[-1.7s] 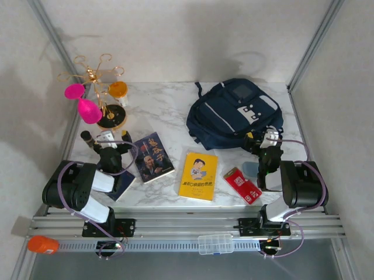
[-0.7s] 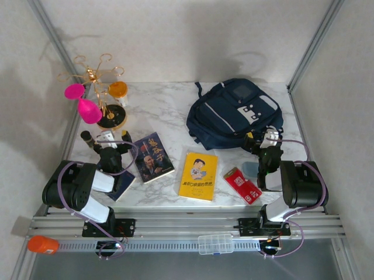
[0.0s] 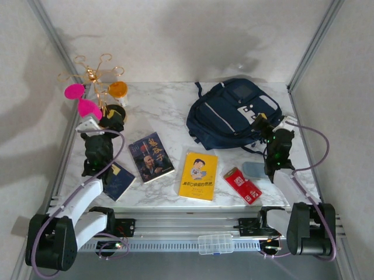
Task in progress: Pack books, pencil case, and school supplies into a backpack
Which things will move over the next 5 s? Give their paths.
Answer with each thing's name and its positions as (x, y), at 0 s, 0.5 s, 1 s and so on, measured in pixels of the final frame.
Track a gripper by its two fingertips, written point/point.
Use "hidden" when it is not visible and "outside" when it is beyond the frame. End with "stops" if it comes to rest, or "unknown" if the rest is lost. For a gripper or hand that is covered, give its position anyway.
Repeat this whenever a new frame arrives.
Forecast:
navy blue backpack: (235, 115) (235, 115) (226, 114) (211, 113) (198, 112) (192, 112) (189, 113) (192, 112) (204, 112) (214, 112) (214, 113)
left gripper: (108, 111)/(120, 113) (137, 121)/(142, 128) (153, 128)/(155, 137) (160, 133)/(161, 142) (168, 137)/(168, 147) (179, 141)/(178, 150) (189, 147)/(187, 156) (196, 141)/(195, 150) (199, 130)/(198, 139) (205, 133)/(203, 143) (219, 150)/(216, 158)
right gripper: (258, 116)/(266, 116) (243, 126)/(250, 130) (226, 130)/(231, 134) (207, 129)/(211, 132) (196, 127)/(198, 131) (209, 122)/(216, 134) (213, 124)/(221, 138) (217, 127)/(221, 134) (223, 127)/(225, 129) (225, 125)/(227, 128) (224, 123)/(226, 126)

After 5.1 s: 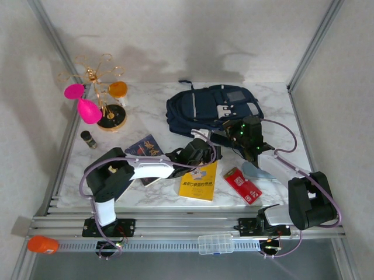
navy blue backpack: (214, 113) (214, 113) (214, 113) (215, 112) (216, 112) (216, 112) (211, 112) (199, 112) (197, 111) (200, 110) (206, 111)
left gripper: (220, 148)/(217, 156) (214, 137)/(213, 145) (213, 136)/(212, 142) (219, 136)/(217, 142) (223, 134)/(220, 141) (220, 133)/(218, 139) (215, 134)/(214, 138) (213, 134)/(212, 137) (215, 133)/(214, 135) (222, 130)/(221, 133) (213, 137)/(212, 140)
right gripper: (224, 124)/(226, 126) (224, 124)/(226, 126) (225, 123)/(227, 125) (226, 121)/(228, 123) (227, 120)/(228, 122) (227, 119)/(228, 122) (228, 115)/(230, 119) (229, 104)/(234, 113) (224, 109)/(231, 124) (222, 113)/(226, 125) (230, 111)/(232, 119)

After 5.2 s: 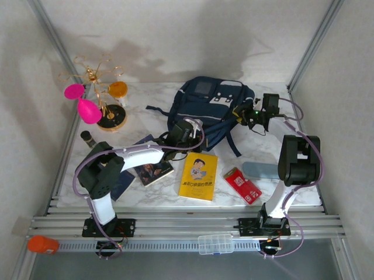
navy blue backpack: (209, 112) (209, 113) (210, 113) (209, 113) (208, 114) (208, 115) (208, 114) (202, 111) (202, 113) (201, 114) (198, 112)
left gripper: (205, 142)/(205, 145) (209, 142)/(209, 145) (209, 141)/(208, 144) (203, 142)/(203, 145) (198, 144)/(198, 147) (201, 145)/(200, 148) (203, 143)/(202, 146) (191, 138)/(190, 141) (185, 137)/(184, 140) (189, 138)/(189, 141) (187, 135)/(187, 138)
right gripper: (234, 110)/(237, 118) (220, 123)/(230, 143) (217, 122)/(226, 142) (224, 119)/(231, 133) (230, 115)/(237, 125) (217, 124)/(223, 138) (212, 132)/(215, 139) (223, 121)/(226, 125) (220, 118)/(227, 128) (205, 124)/(215, 142) (208, 132)/(211, 136)

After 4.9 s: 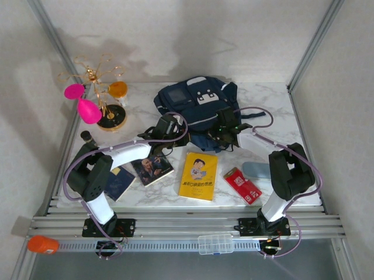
yellow book: (199, 176) (199, 176) (199, 176) (199, 176) (199, 176) (200, 176) (201, 177) (200, 176) (200, 175) (204, 171) (196, 151)
left gripper: (189, 136)/(189, 139) (179, 128)/(178, 131) (168, 120)/(168, 123) (175, 142)/(174, 148) (182, 164)/(180, 173) (189, 179)/(186, 187) (192, 183)/(190, 192) (192, 183)/(189, 192) (192, 183)/(189, 192) (192, 174)/(191, 184) (180, 151)/(181, 159)
right gripper: (209, 132)/(212, 136) (204, 132)/(207, 136) (199, 132)/(202, 136) (204, 143)/(210, 150) (208, 162)/(218, 171) (206, 175)/(219, 185) (203, 176)/(215, 186) (206, 177)/(213, 184) (210, 178)/(212, 183) (213, 176)/(214, 180) (211, 161)/(212, 165)

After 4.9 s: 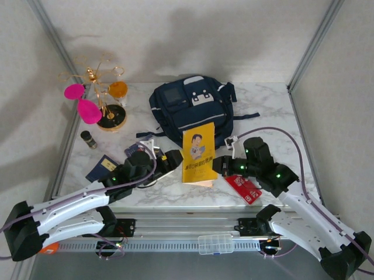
yellow book: (199, 153) (187, 142) (186, 140) (189, 138) (193, 130) (223, 126) (248, 123) (251, 124) (251, 125) (251, 125) (248, 127)
left gripper: (181, 152)/(181, 161) (178, 148)/(182, 152) (176, 149)/(178, 153) (178, 147)/(179, 150) (182, 139)/(182, 146) (196, 137)/(194, 143) (210, 135)/(205, 141) (216, 134)/(210, 140) (216, 133)/(211, 138) (217, 132)/(213, 136) (211, 124)/(208, 127)
right gripper: (213, 163)/(214, 167) (203, 151)/(204, 155) (203, 151)/(204, 155) (204, 146)/(210, 155) (207, 143)/(207, 147) (229, 137)/(230, 141) (247, 132)/(249, 135) (251, 132)/(252, 136) (251, 133)/(252, 136) (251, 133)/(252, 136) (249, 135)/(250, 139)

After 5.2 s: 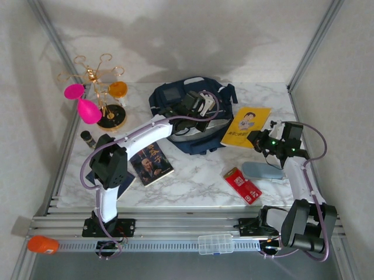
navy blue backpack: (192, 114) (191, 115) (191, 115) (191, 116) (191, 117) (191, 120) (194, 126) (190, 123) (190, 126) stops
yellow book: (246, 128) (233, 136) (230, 141) (216, 138) (203, 136) (198, 126) (201, 130) (196, 126) (195, 127) (195, 127) (194, 124)
left gripper: (209, 121)/(206, 123) (208, 123)/(206, 125) (206, 120)/(204, 123) (207, 116)/(204, 119) (207, 113)/(204, 116) (205, 110)/(203, 113) stops
right gripper: (248, 136)/(250, 139) (237, 143)/(238, 146) (233, 148)/(235, 152) (221, 143)/(223, 147) (209, 139)/(210, 142) (202, 128)/(204, 132) (205, 133)/(207, 137) (202, 130)/(204, 134) (202, 133)/(204, 137) (203, 137)/(205, 144) (203, 132)/(205, 138)

